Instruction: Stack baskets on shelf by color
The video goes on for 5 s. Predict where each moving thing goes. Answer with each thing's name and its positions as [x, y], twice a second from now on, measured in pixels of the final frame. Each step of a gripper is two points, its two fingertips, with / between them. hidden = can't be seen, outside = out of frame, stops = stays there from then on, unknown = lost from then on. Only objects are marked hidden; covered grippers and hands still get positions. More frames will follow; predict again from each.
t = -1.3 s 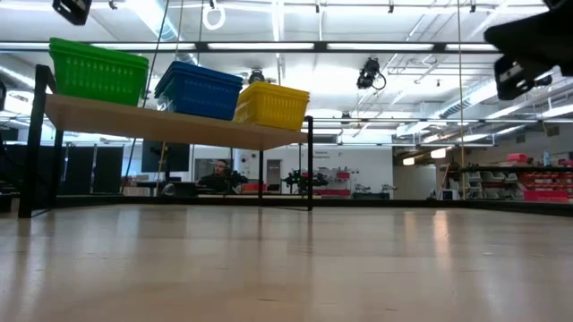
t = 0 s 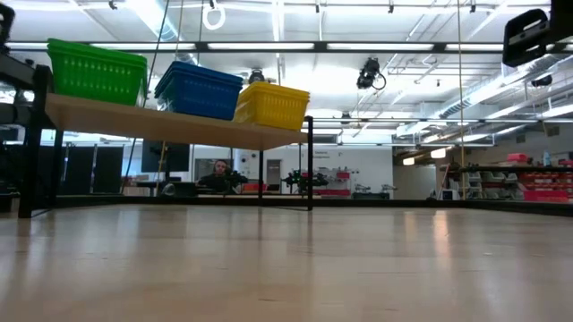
left gripper: outside [0, 35]/[19, 56] [4, 46]/[39, 68] stops
right gripper: [509, 29]/[507, 61] [508, 43]/[509, 77] stops

